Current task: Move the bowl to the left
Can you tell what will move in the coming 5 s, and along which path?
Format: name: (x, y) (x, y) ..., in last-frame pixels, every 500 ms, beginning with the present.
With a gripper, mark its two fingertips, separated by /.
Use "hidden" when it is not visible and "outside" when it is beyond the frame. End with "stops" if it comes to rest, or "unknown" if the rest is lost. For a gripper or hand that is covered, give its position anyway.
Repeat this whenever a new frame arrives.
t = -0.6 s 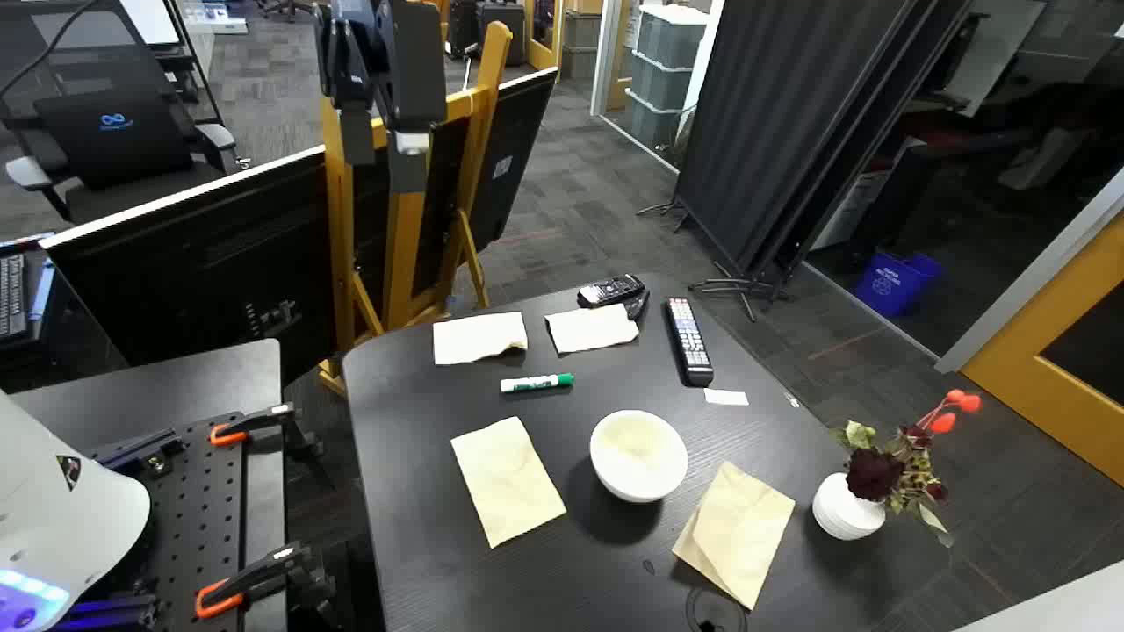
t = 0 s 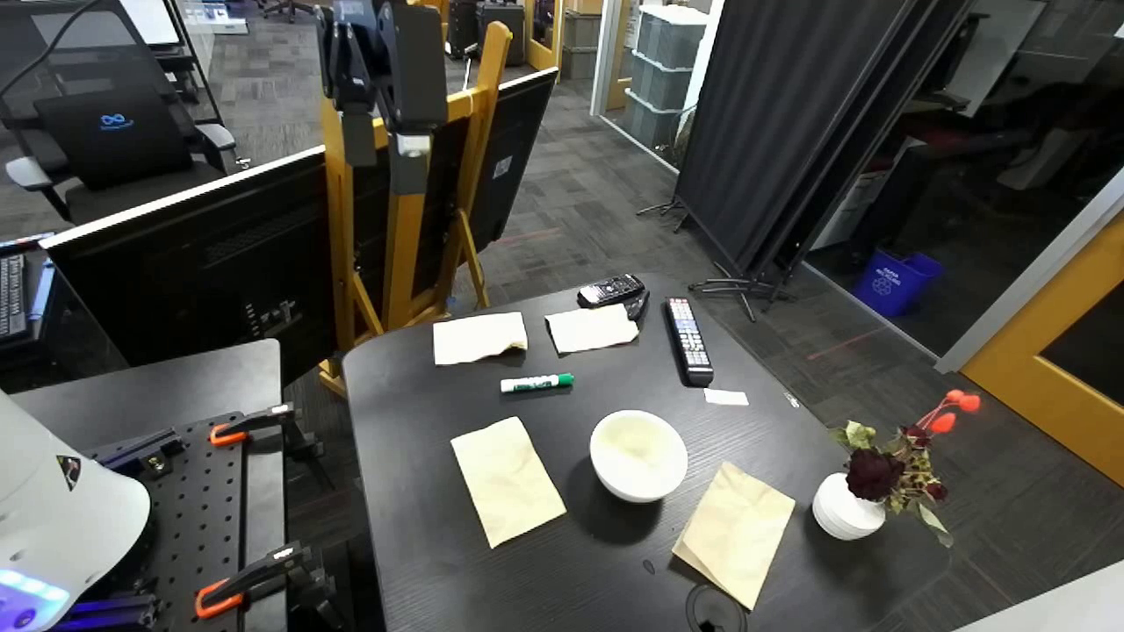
gripper: (416, 190)/(367, 164) (462, 249)/(422, 213) (542, 318)/(506, 275) (573, 355)/(536, 313) (576, 355)/(540, 313) (595, 377)/(562, 334) (598, 409)/(567, 365) (612, 426)/(583, 382) (626, 438)/(599, 394) (634, 444)/(610, 405) (628, 434)/(620, 421)

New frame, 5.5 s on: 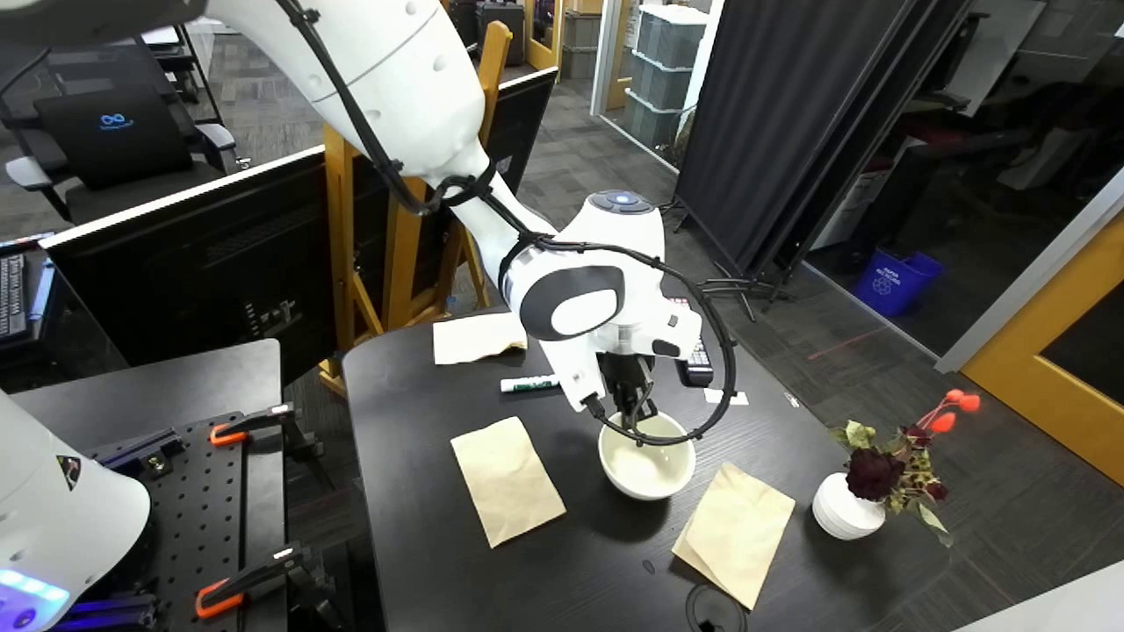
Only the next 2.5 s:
white bowl: (646, 455) (636, 422) (616, 384) (597, 348) stops
gripper: (630, 426)/(627, 421) (620, 397)/(617, 393) (597, 352)/(593, 348) (580, 331)/(576, 327) (590, 330)/(568, 310) (609, 308)/(575, 280)

